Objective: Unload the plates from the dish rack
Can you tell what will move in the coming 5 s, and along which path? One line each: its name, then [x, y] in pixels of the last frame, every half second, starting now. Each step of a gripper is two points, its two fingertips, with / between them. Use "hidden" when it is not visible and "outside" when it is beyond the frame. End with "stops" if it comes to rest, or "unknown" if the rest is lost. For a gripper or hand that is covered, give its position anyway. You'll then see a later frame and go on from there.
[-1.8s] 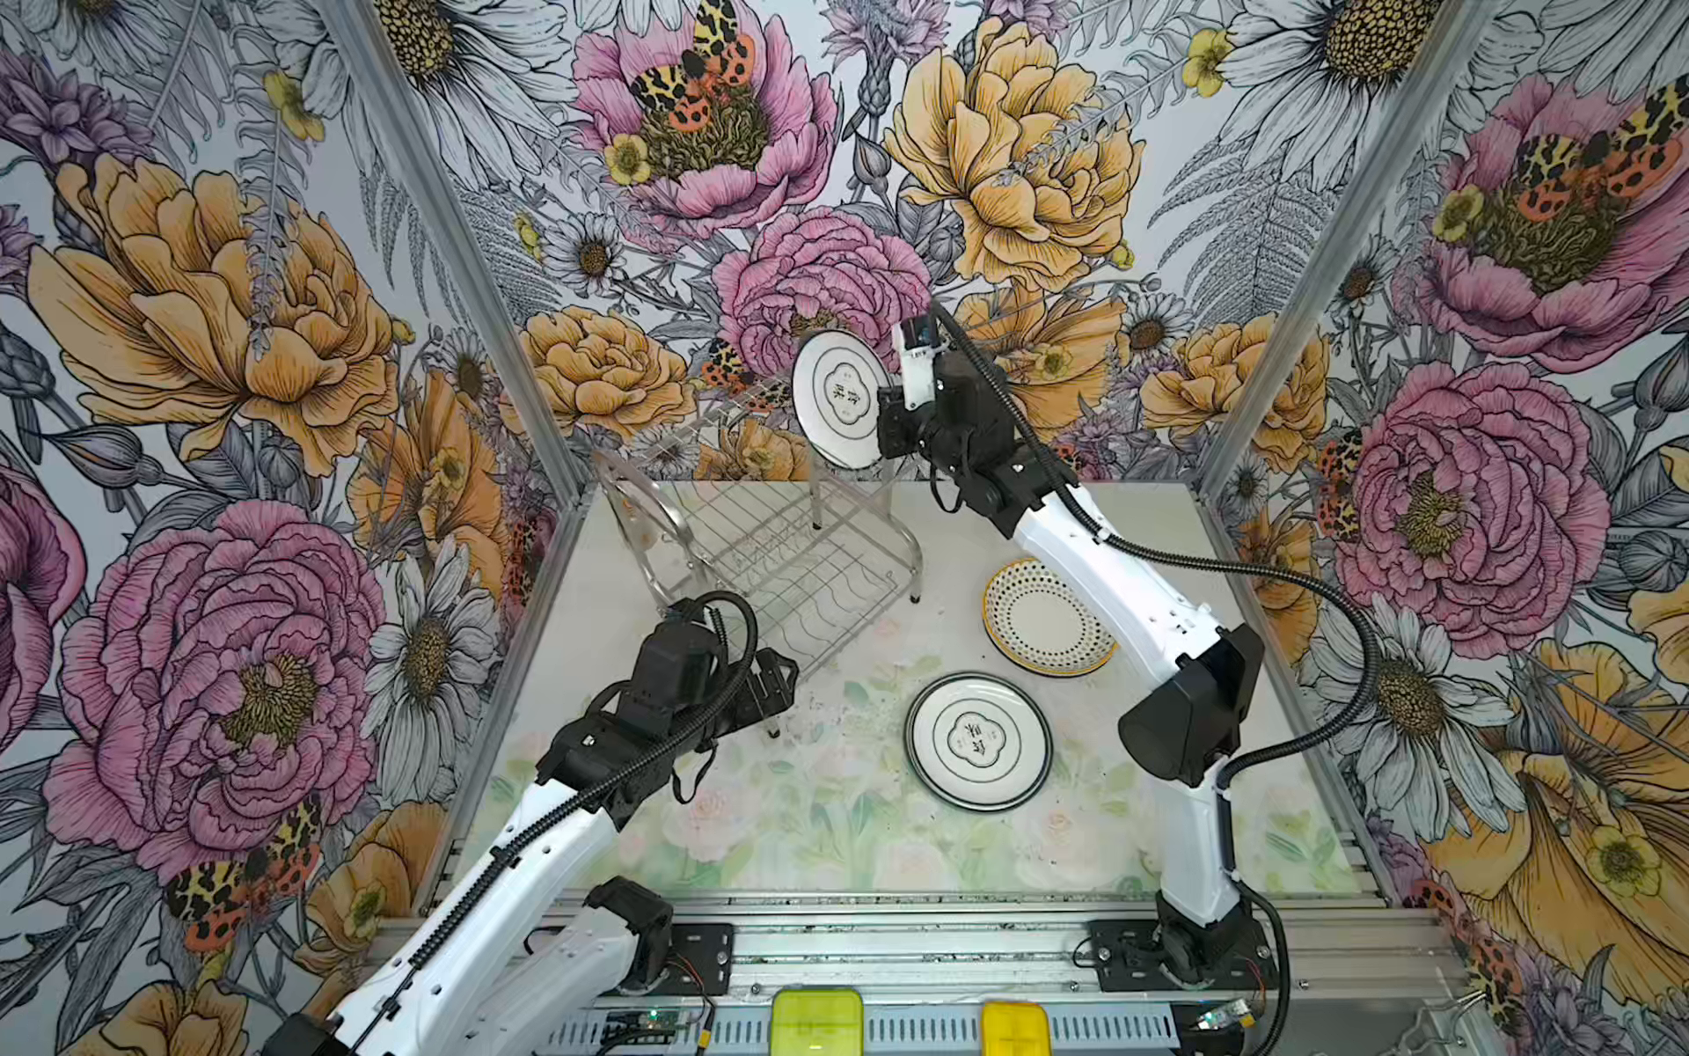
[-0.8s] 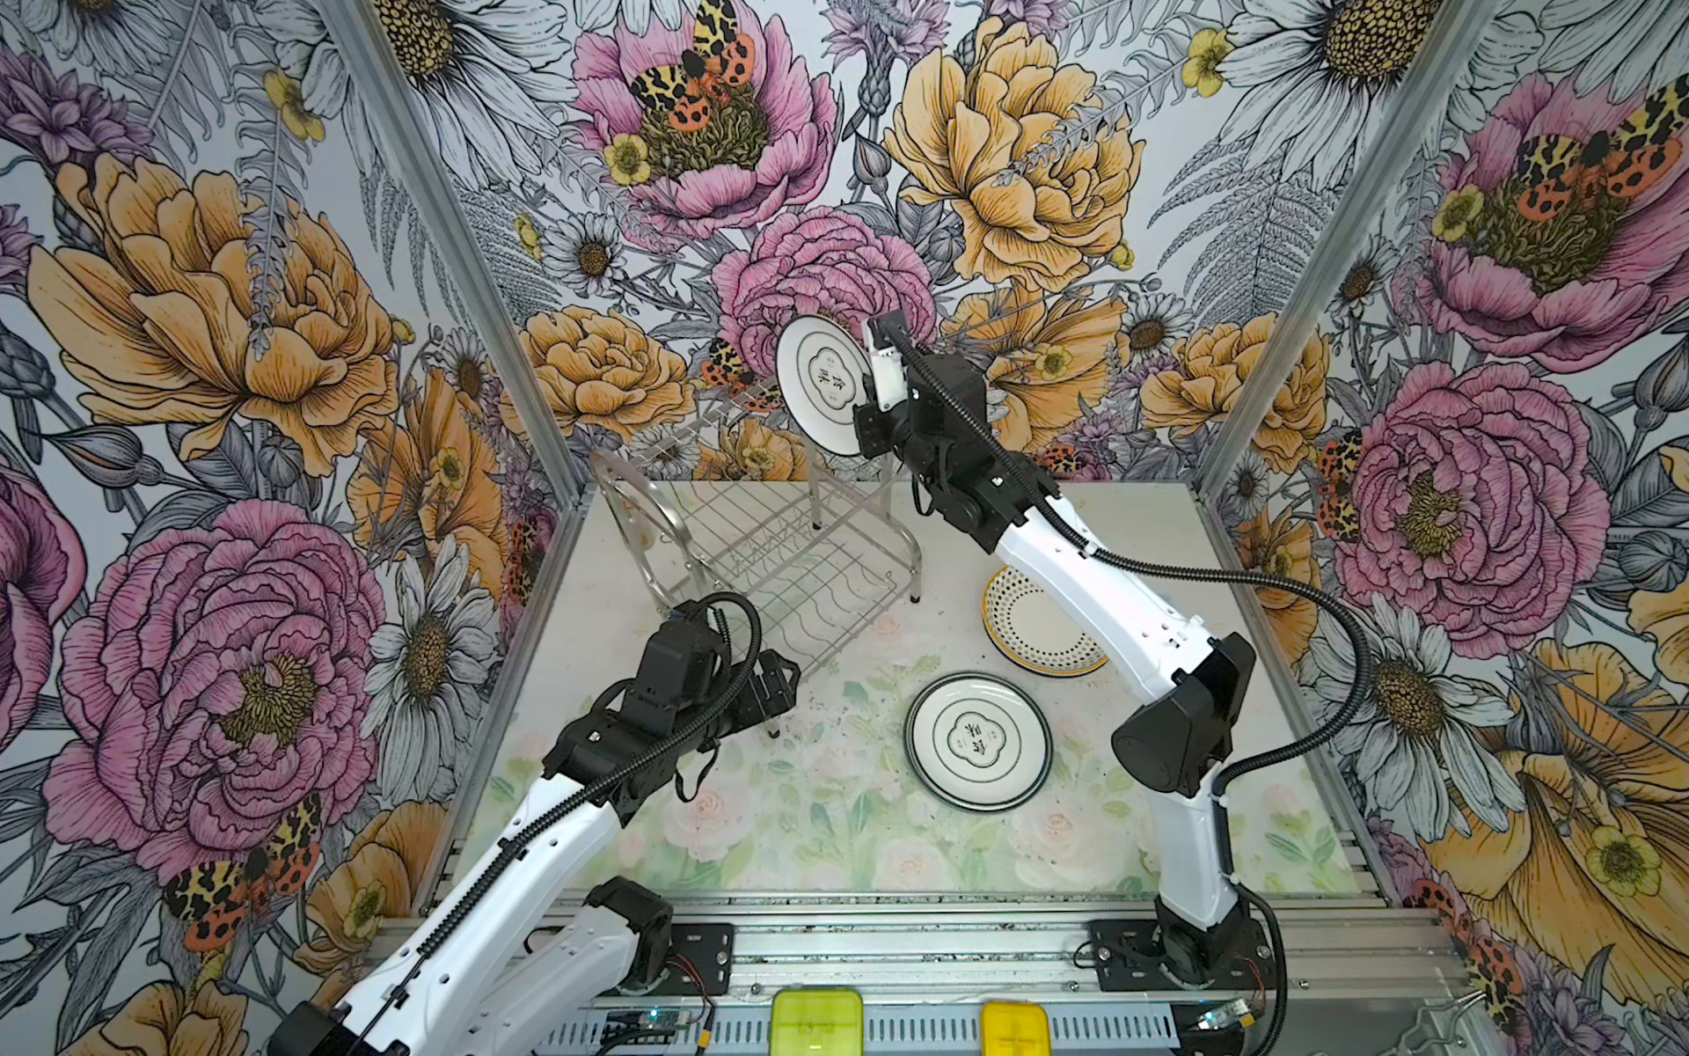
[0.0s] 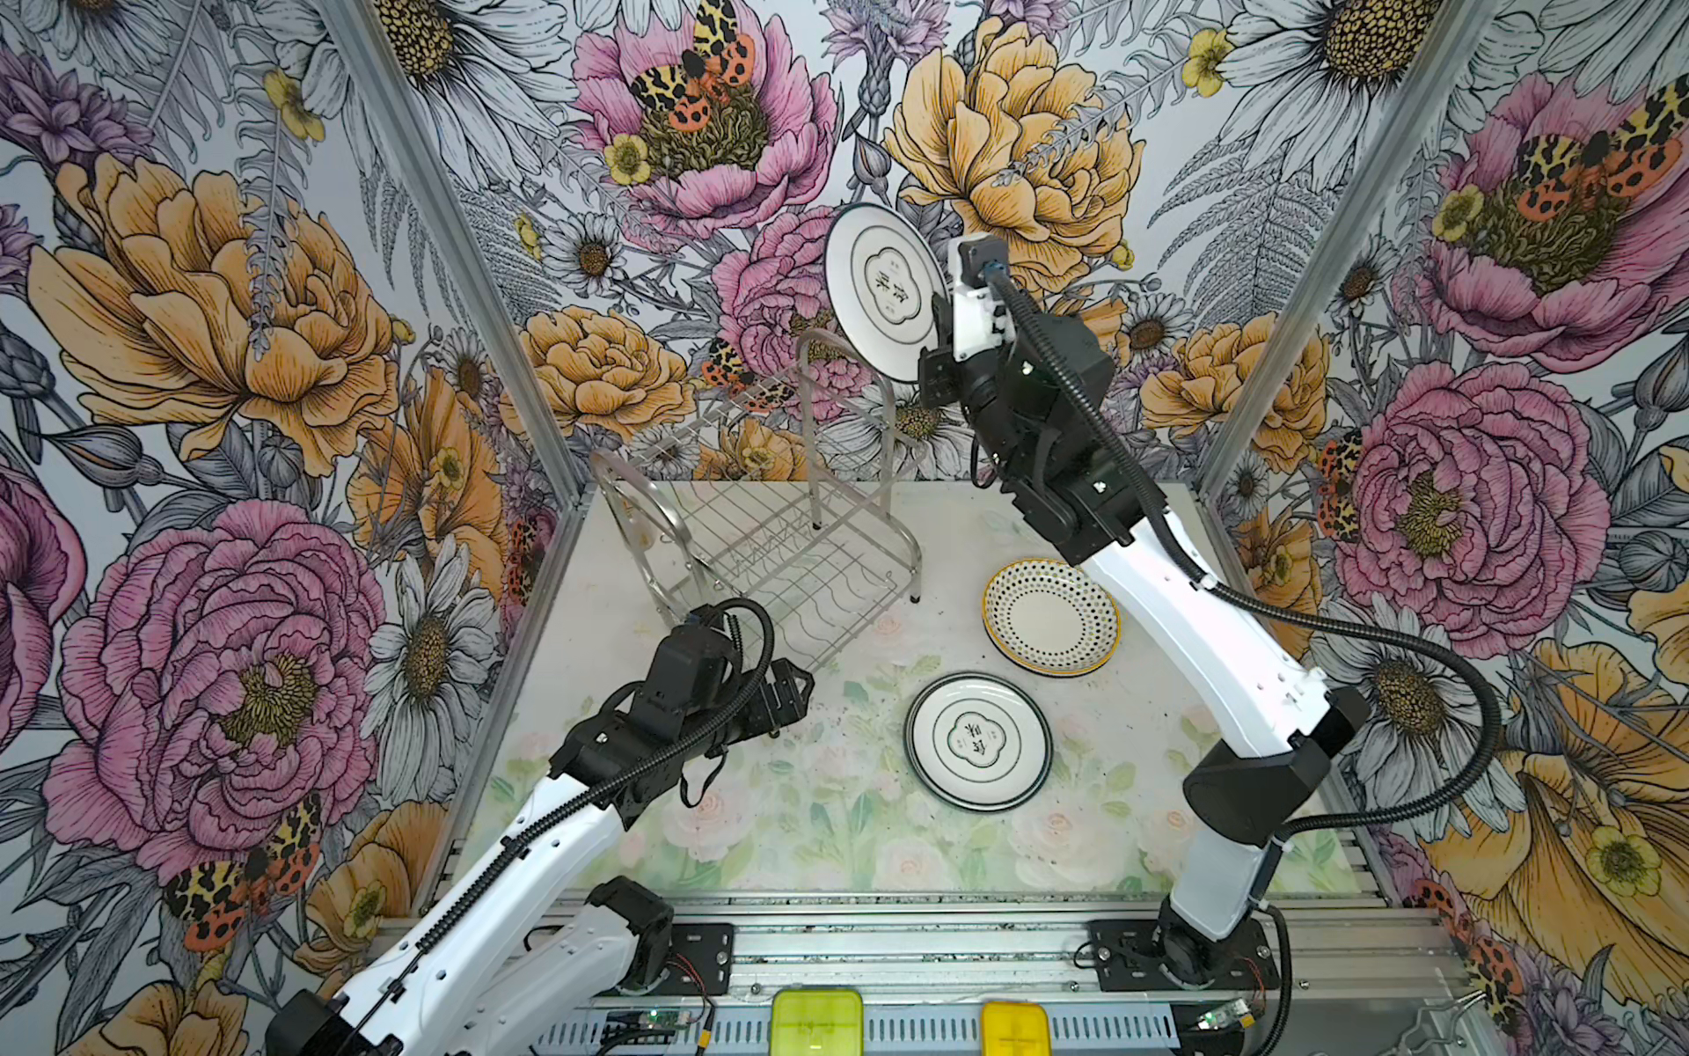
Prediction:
white plate with thin dark rim: [887, 293] [1056, 444] [1075, 568] [1012, 619] [978, 626] [963, 627] [963, 620] [963, 622] [976, 627] [981, 643] [971, 676]
left gripper: [813, 678]/[802, 708] [854, 697]/[846, 730] [898, 697]/[890, 733] [922, 674]/[914, 706] [931, 652]/[923, 673] [927, 647]/[919, 661] [918, 638]/[910, 652] [918, 637]/[910, 650] [929, 643]/[924, 654] [932, 657]/[926, 667] [923, 685]/[918, 696]
right gripper: [921, 354]/[937, 343] [1087, 503]/[1103, 494] [1112, 600]/[1123, 605] [1056, 630]/[1064, 644] [1022, 634]/[1030, 647] [1006, 635]/[1014, 646] [1008, 631]/[1016, 642] [1004, 632]/[1013, 643] [999, 640]/[1009, 653] [993, 646]/[1008, 665] [1024, 645]/[1038, 672]

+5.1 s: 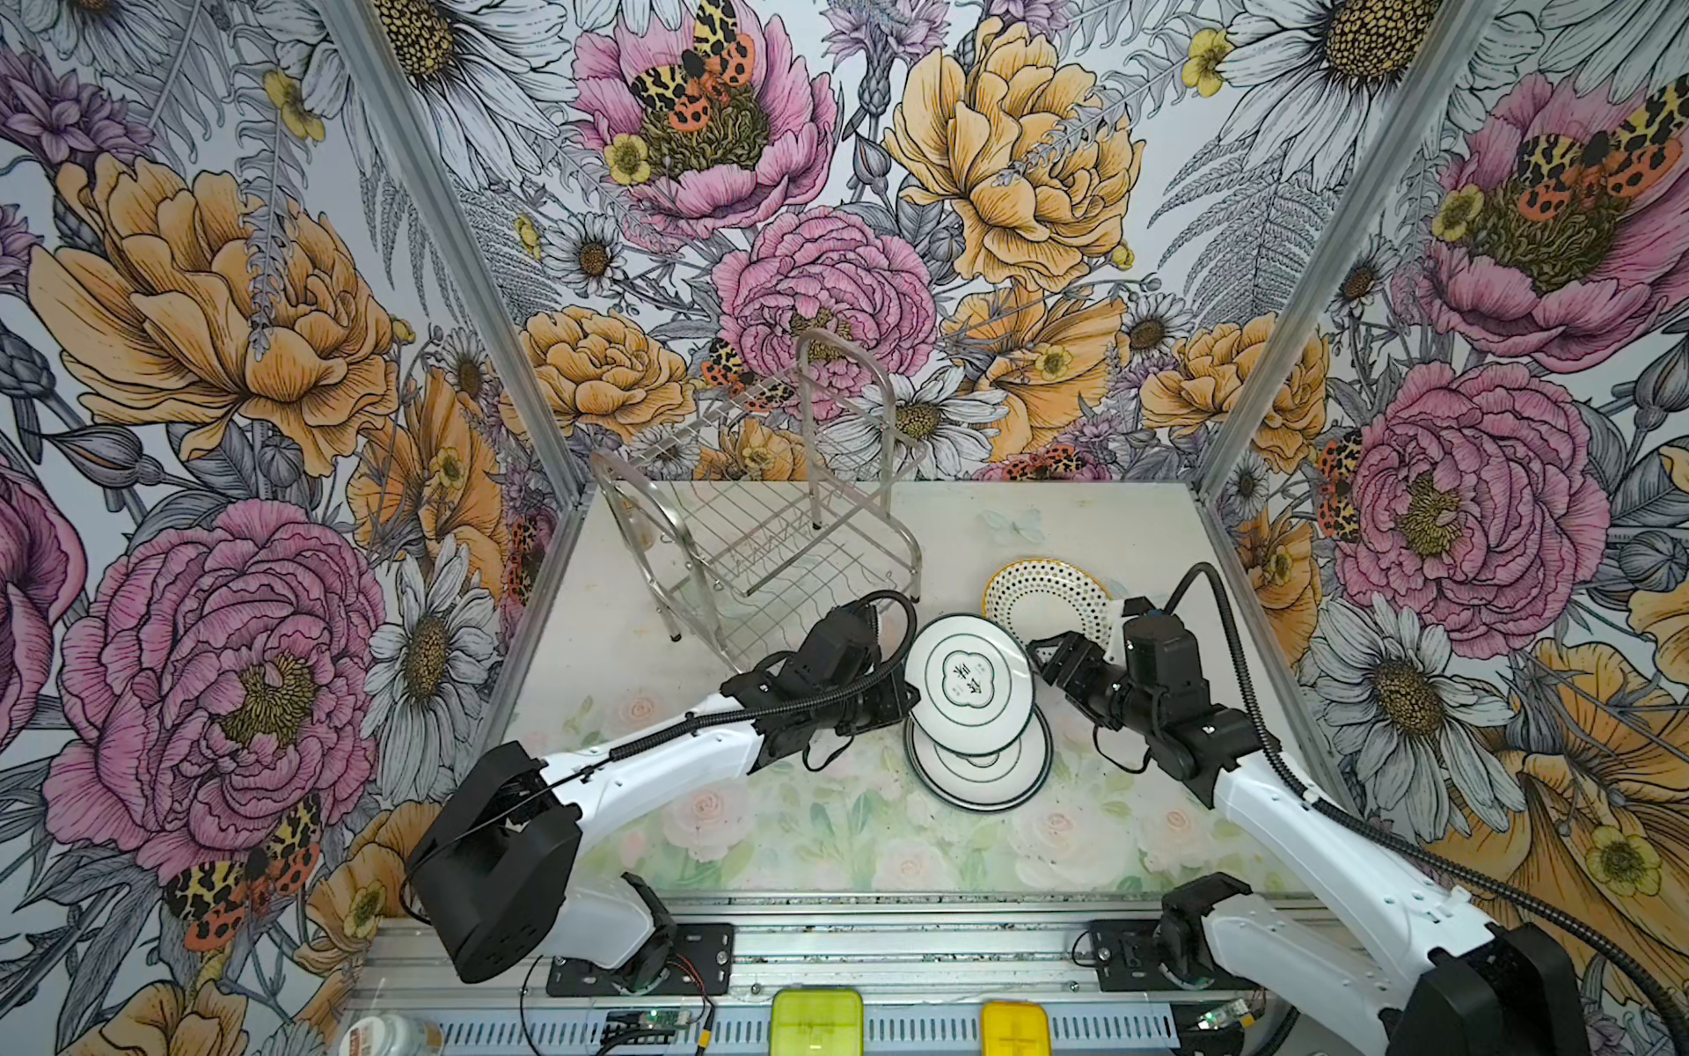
white plate with thin dark rim: [968, 684] [967, 706] [966, 723] [972, 732] stops
metal wire dish rack: [765, 539] [765, 539] [765, 539] [765, 539] [765, 539] [765, 539] [765, 539] [765, 539] [765, 539] [772, 533] [795, 521]
left gripper: [921, 692]/[916, 702] [921, 712]/[916, 723] [921, 729]/[916, 739] [931, 738]/[926, 750] [933, 728]/[928, 748] [901, 698]/[897, 724] [869, 668]/[866, 701] [764, 658]/[771, 692] [690, 646]/[706, 678] [679, 630]/[704, 658] [659, 596]/[713, 609]
right gripper: [1032, 644]/[1045, 673] [1064, 637]/[1066, 667] [1090, 631]/[1082, 663] [1090, 631]/[1082, 663] [1094, 627]/[1085, 659] [1116, 591]/[1099, 629] [1137, 556]/[1113, 599] [1147, 537]/[1128, 576] [1140, 586]/[1229, 586] [1141, 611]/[1270, 608] [1133, 619]/[1248, 624]

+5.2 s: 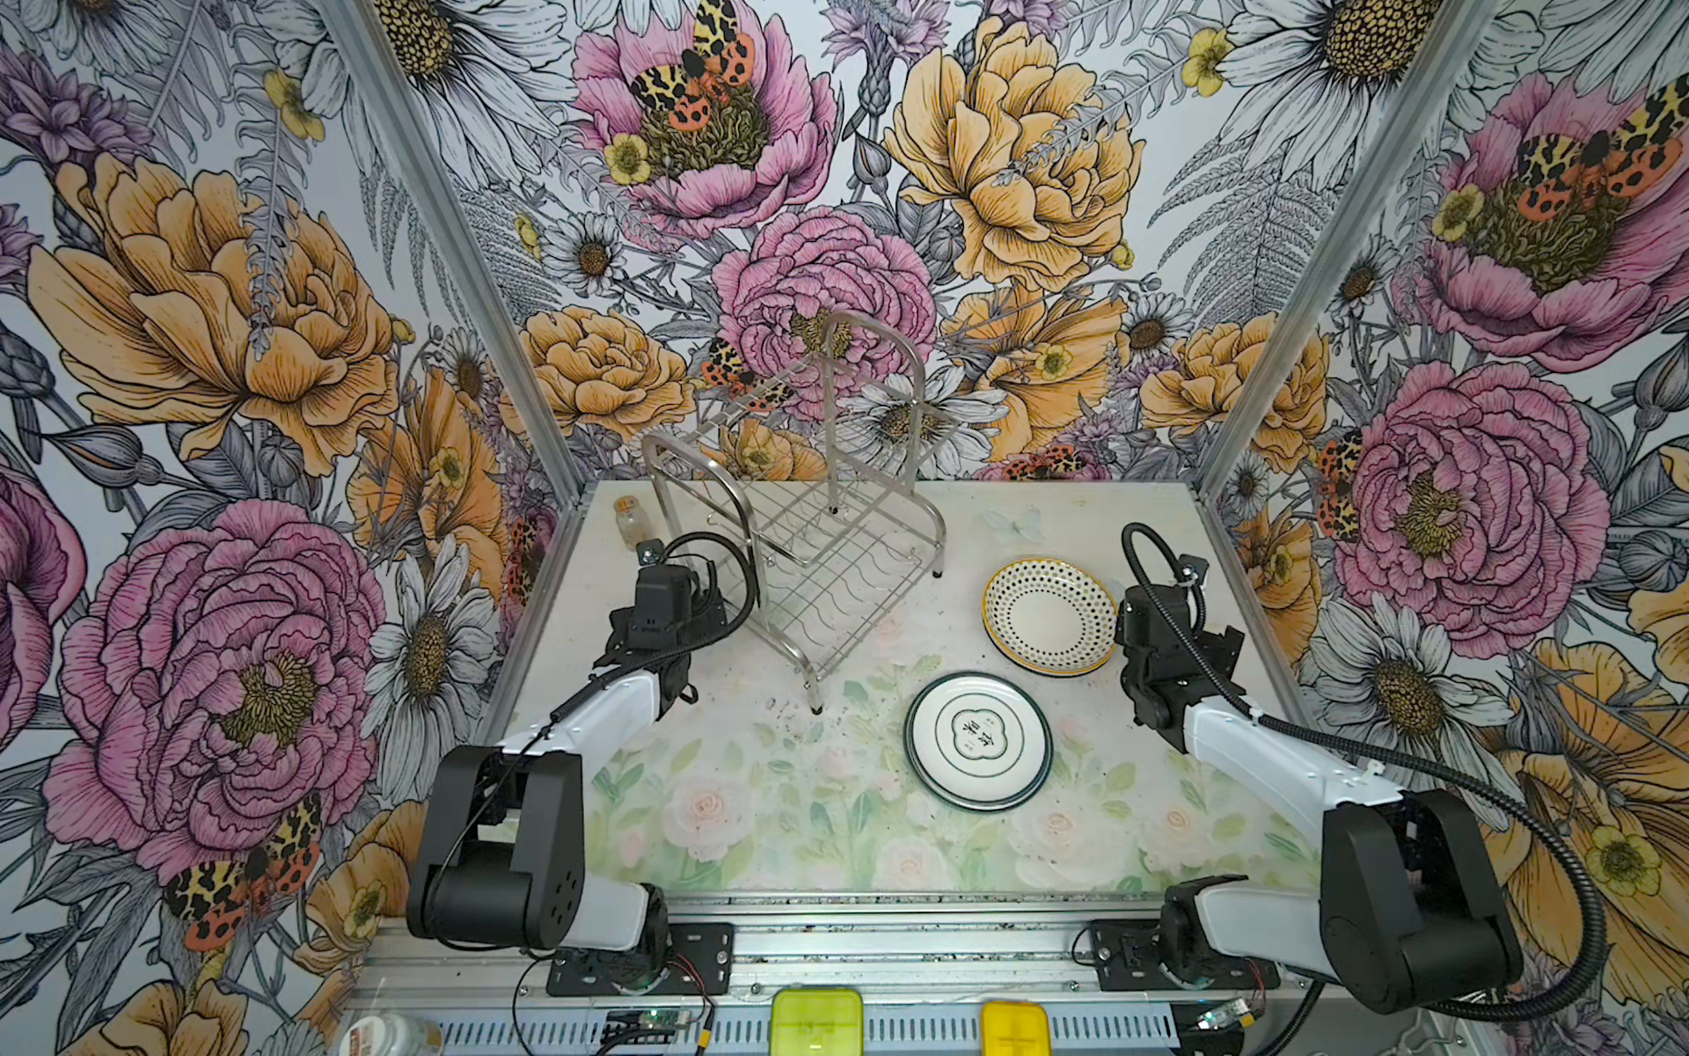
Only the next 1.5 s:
left gripper: [649, 581]/[718, 586] [627, 591]/[709, 590] [613, 621]/[701, 609] [608, 625]/[698, 607]
right gripper: [1129, 623]/[1238, 631] [1102, 615]/[1207, 628] [1096, 627]/[1190, 629] [1100, 625]/[1190, 626]

